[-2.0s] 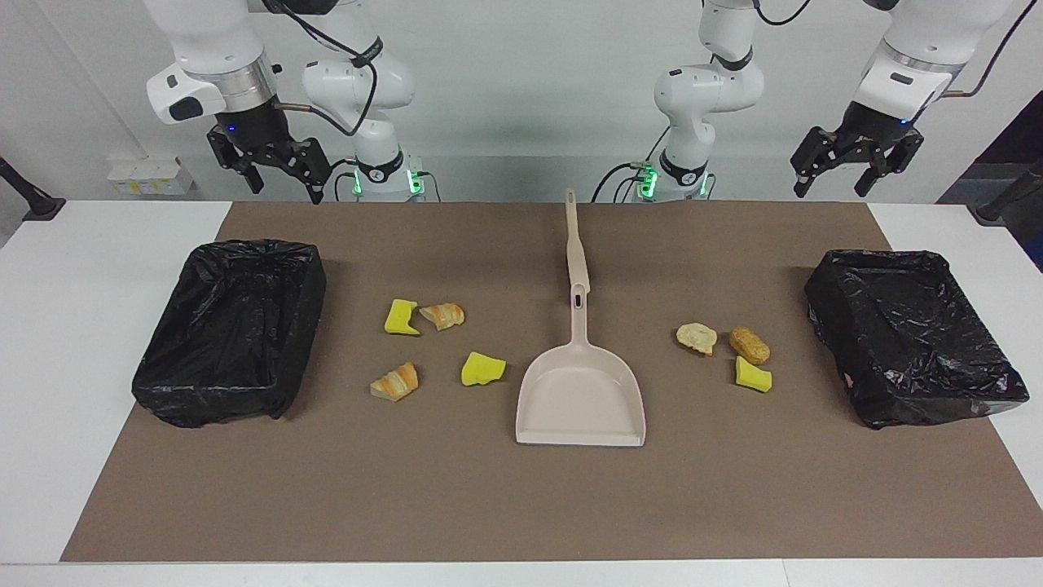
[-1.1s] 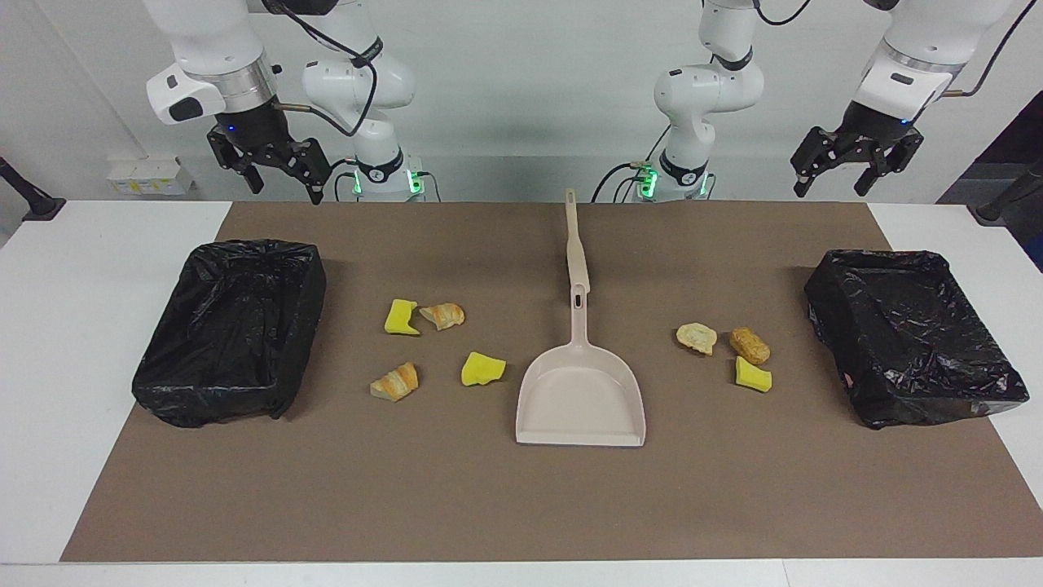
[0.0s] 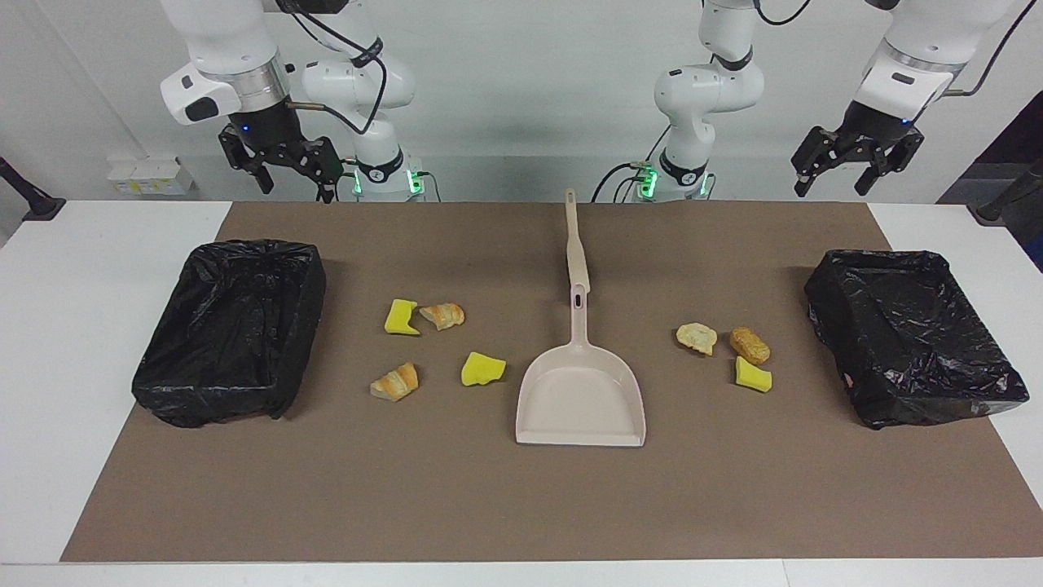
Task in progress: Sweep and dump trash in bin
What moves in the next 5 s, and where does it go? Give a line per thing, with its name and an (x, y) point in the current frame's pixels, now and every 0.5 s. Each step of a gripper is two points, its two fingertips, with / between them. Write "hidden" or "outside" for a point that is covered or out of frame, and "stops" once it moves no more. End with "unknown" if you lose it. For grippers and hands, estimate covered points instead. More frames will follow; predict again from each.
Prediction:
beige hand brush: (577, 251) (577, 251) (577, 251) (577, 251) hidden hidden hidden hidden hidden (641, 243) (693, 250)
robot's left gripper: (804, 193)/(859, 191) (778, 189)/(834, 189) (709, 184)/(758, 188) (649, 181)/(692, 190) (602, 193)/(643, 201) (571, 213)/(609, 220) (559, 223)/(596, 230) (568, 230)/(583, 233) (583, 231)/(593, 232) (621, 214)/(632, 216) (678, 212)/(689, 213)
robot's right gripper: (272, 191)/(328, 200) (361, 228)/(416, 236) (471, 280)/(522, 287) (540, 298)/(587, 303) (559, 309)/(605, 313) (560, 326)/(602, 329) (562, 331)/(596, 333) (560, 333)/(592, 334) (560, 336)/(586, 337) (570, 337)/(585, 337) (564, 335)/(579, 331)

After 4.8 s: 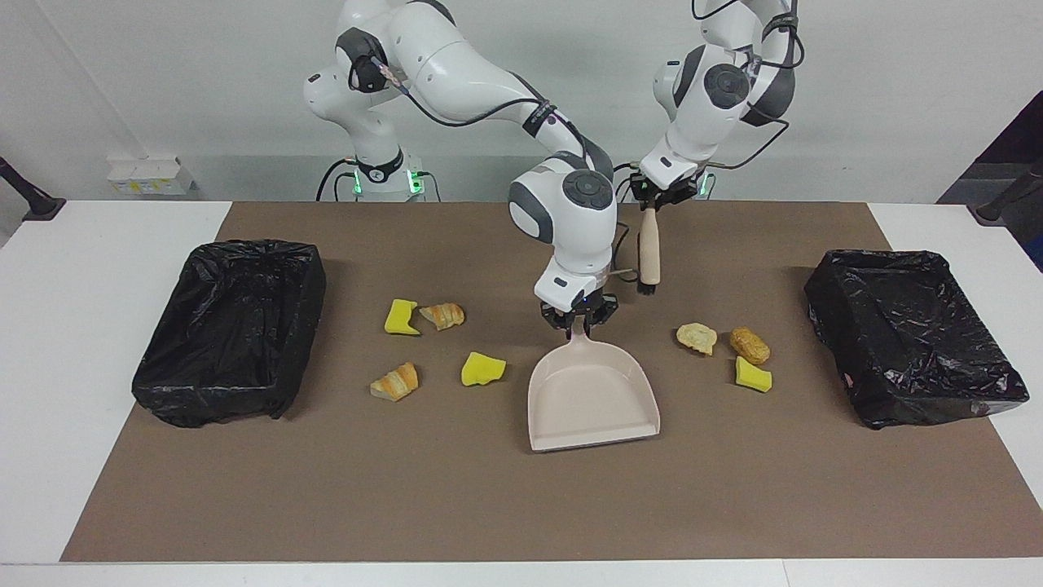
beige dustpan: (592, 388) (599, 383) (588, 372) (579, 362) (578, 356) (579, 357) stops
beige hand brush: (649, 243) (748, 259) (777, 291) (785, 313) (755, 315) (691, 311) (639, 306) (682, 306) (745, 332) (691, 334) (631, 327)
pale bread slice: (696, 338) (696, 338) (696, 338) (696, 338) (694, 338) (638, 332) (584, 332) (573, 337) stops
brown bread roll: (750, 344) (750, 344) (750, 344) (749, 344) (736, 344) (670, 340) (615, 338) (603, 338) stops
yellow and green sponge piece: (753, 375) (753, 375) (753, 375) (753, 375) (746, 378) (721, 382) (709, 382) (709, 382) (709, 382) (662, 371) (619, 357)
robot's left gripper: (644, 209)/(654, 210) (732, 223)/(742, 222) (785, 262)/(796, 259) (766, 281)/(776, 279) (740, 285)/(750, 284) (676, 282)/(686, 281) (607, 271)/(617, 271) (664, 270)/(675, 270) (747, 298)/(758, 297) (680, 307)/(691, 307) (608, 290)/(619, 292)
robot's right gripper: (569, 336)/(584, 335) (558, 335)/(571, 329) (541, 345)/(549, 334) (522, 360)/(522, 346) stops

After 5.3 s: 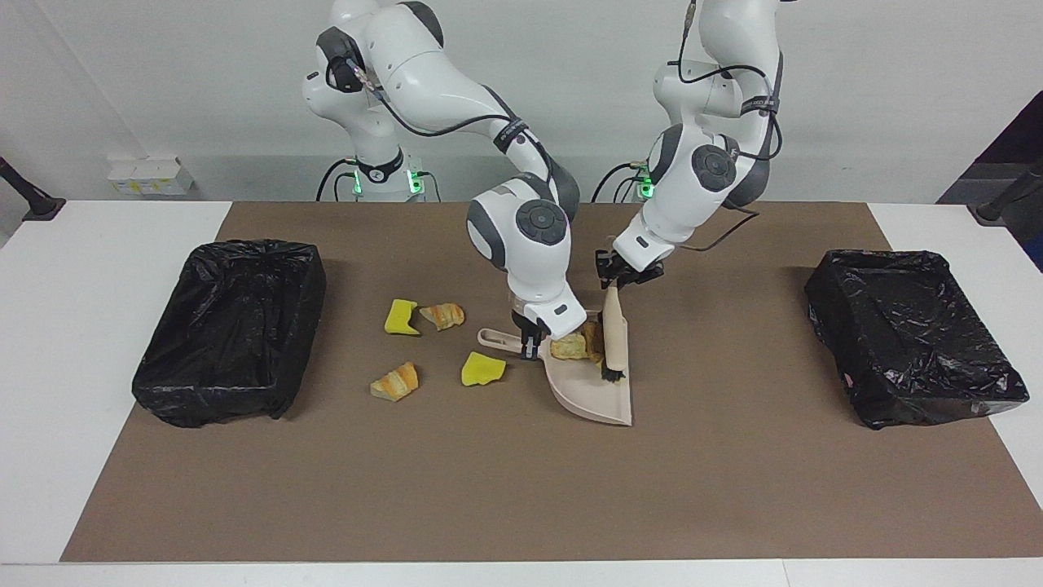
beige dustpan: (582, 367) (585, 373) (584, 376) (582, 379) (579, 383) (551, 374) (453, 338) (315, 314) (230, 302) (193, 292) (178, 286)
beige hand brush: (614, 323) (629, 305) (615, 298) (605, 286) (610, 257) (622, 228) (608, 243) (586, 257) stops
pale bread slice: (569, 346) (572, 349) (569, 356) (566, 361) (562, 365) (536, 357) (441, 319) (306, 296) (238, 290) (229, 294) (246, 314)
brown bread roll: (593, 339) (600, 341) (593, 344) (589, 347) (588, 350) (563, 343) (473, 306) (341, 285) (275, 282) (267, 289) (278, 287)
yellow and green sponge piece: (606, 349) (614, 351) (615, 347) (615, 344) (613, 346) (589, 340) (503, 306) (371, 285) (298, 280) (277, 280) (270, 280)
robot's left gripper: (605, 286)/(616, 288) (621, 267)/(632, 269) (611, 273)/(621, 274) (598, 254)/(609, 256) (605, 215)/(615, 217) (615, 189)/(626, 189) (594, 212)/(605, 212) (569, 229)/(579, 229) (571, 232)/(581, 233) (575, 234)/(585, 234) (576, 236)/(589, 236)
robot's right gripper: (529, 359)/(531, 346) (531, 364)/(533, 351) (530, 368)/(532, 355) (527, 371)/(529, 357) (525, 372)/(527, 359) (507, 374)/(510, 361) (392, 320)/(399, 306) (248, 302)/(256, 288) (140, 277)/(152, 263) (107, 269)/(117, 255) (107, 250)/(114, 235)

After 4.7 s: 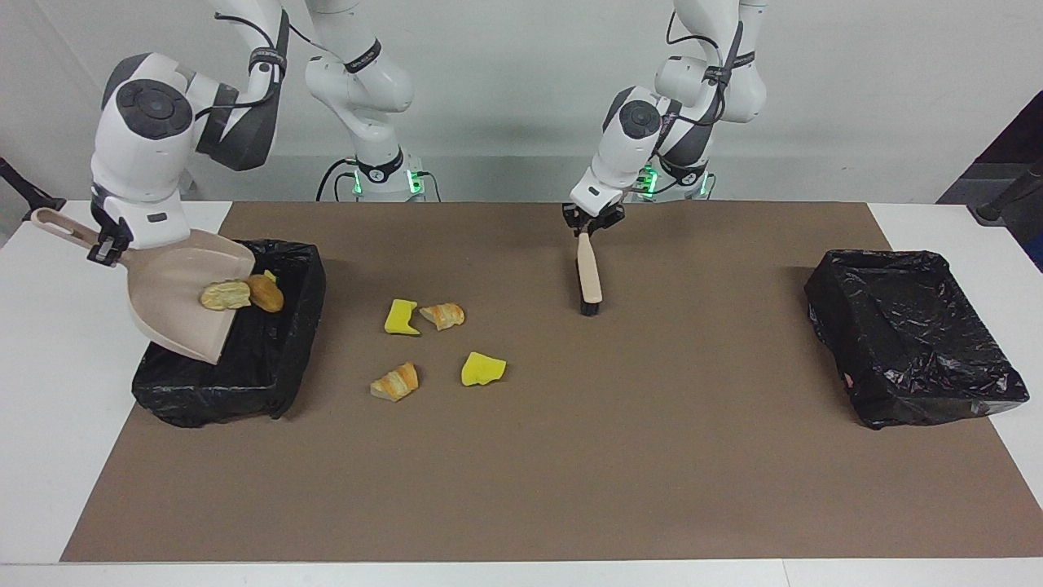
beige dustpan: (178, 289) (179, 285) (245, 306) (363, 351) (469, 383) (555, 402) (596, 411) (619, 407) stops
pale bread slice: (225, 295) (261, 327) hidden (272, 338) stops
brown bread roll: (264, 292) (287, 284) hidden (295, 282) stops
robot's left gripper: (576, 236)/(586, 236) (574, 236)/(594, 236) (577, 241)/(614, 239) (655, 256)/(695, 252) (730, 248)/(775, 246) (768, 250)/(817, 249) (790, 280)/(840, 279) (793, 290)/(844, 289) (793, 290)/(844, 289) (791, 289)/(842, 289) (772, 301)/(823, 299)
robot's right gripper: (107, 261)/(116, 247) (108, 247)/(116, 232) (167, 266)/(178, 253) (314, 297)/(328, 288) (428, 334)/(445, 329) (534, 342)/(551, 341) (576, 359)/(592, 357) (605, 347)/(621, 346) (601, 351)/(617, 350) (585, 351)/(617, 350) (578, 278)/(628, 277)

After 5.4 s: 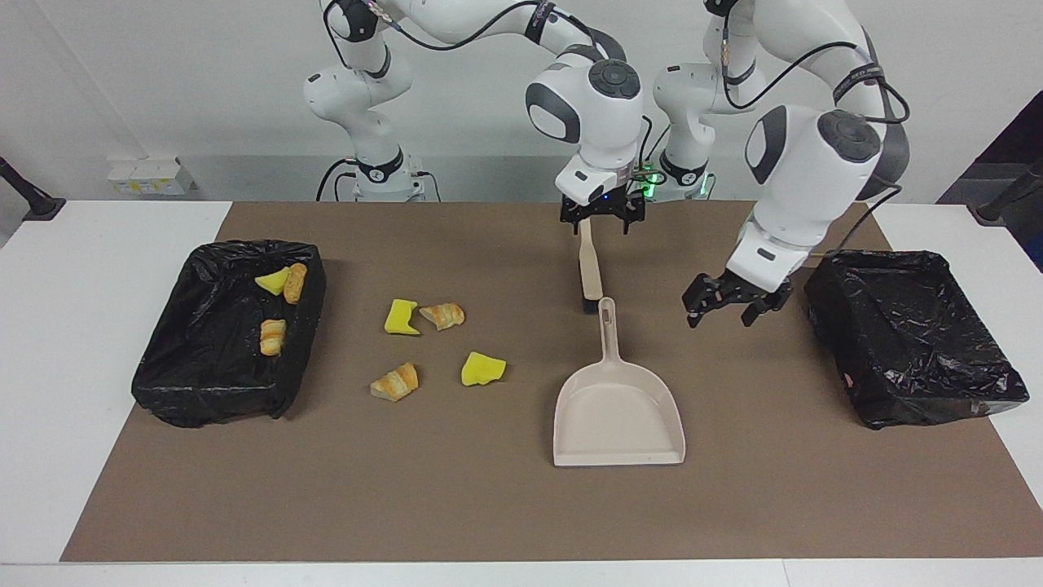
beige dustpan: (618, 408) (618, 408) (618, 408) (618, 408) (618, 408) (645, 397) (682, 384) (684, 338) (638, 340) stops
beige hand brush: (590, 264) (590, 264) (590, 264) (590, 264) (590, 264) (565, 265) (532, 266) (443, 266) (390, 281) (399, 293) (455, 318)
yellow sponge piece: (401, 318) (401, 318) (401, 318) (401, 318) (401, 318) (401, 318) (401, 318) (401, 318) (401, 318) (406, 325) (465, 346)
small croissant piece: (442, 315) (442, 315) (442, 315) (442, 315) (442, 315) (442, 315) (442, 315) (442, 315) (442, 315) (444, 315) (479, 313)
robot's left gripper: (692, 324)/(742, 322) (614, 329)/(661, 327) (595, 327)/(638, 327) (591, 327)/(628, 327) (600, 329)/(615, 329) (624, 333)/(640, 335) (722, 305)/(738, 314) (751, 280)/(762, 293) (698, 289)/(707, 300) (691, 288)/(703, 300) (679, 277)/(711, 305)
robot's right gripper: (577, 232)/(622, 232) (571, 219)/(610, 220) (560, 215)/(595, 216) (565, 214)/(597, 213) (575, 220)/(589, 219) (580, 221)/(591, 221) (543, 221)/(554, 224) (473, 216)/(483, 221) (417, 233)/(427, 238) (422, 246)/(432, 251) (470, 269)/(481, 272)

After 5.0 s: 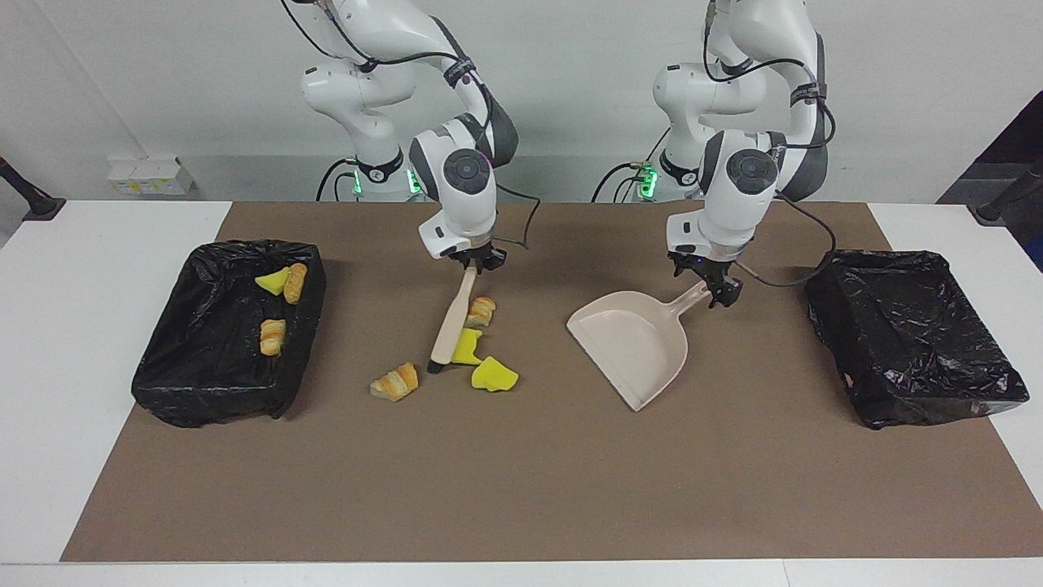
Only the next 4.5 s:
beige dustpan: (636, 342) (636, 342) (637, 336) (627, 337) (614, 331) (609, 326) (605, 322) stops
beige hand brush: (455, 318) (510, 313) (493, 321) (419, 348) (367, 371) (402, 372) (468, 365) (517, 347) (574, 313) (580, 294)
yellow sponge piece: (464, 346) (529, 346) (528, 349) (528, 349) (528, 349) (528, 349) (528, 349) (546, 338) (593, 306) (602, 297)
yellow sponge piece: (494, 375) (524, 389) (525, 393) (525, 393) (525, 393) (525, 393) (525, 393) (552, 380) (612, 346) (622, 336)
small croissant piece: (479, 313) (505, 302) stops
striped croissant piece: (394, 383) (394, 383) (394, 383) (394, 383) (394, 383) (431, 369) (480, 351) (513, 326) (521, 320) (521, 320)
robot's left gripper: (679, 277)/(711, 305) (682, 289)/(695, 301) (696, 295)/(705, 305) (691, 303)/(698, 314) (678, 299)/(685, 311) (669, 283)/(677, 294) stops
robot's right gripper: (469, 269)/(480, 272) (512, 264)/(524, 266) (495, 263)/(507, 264) (421, 289)/(434, 290) (356, 310)/(369, 311) (379, 323)/(391, 323) (458, 309)/(470, 308) (494, 293)/(506, 291) (549, 262)/(560, 258) (550, 244)/(561, 240)

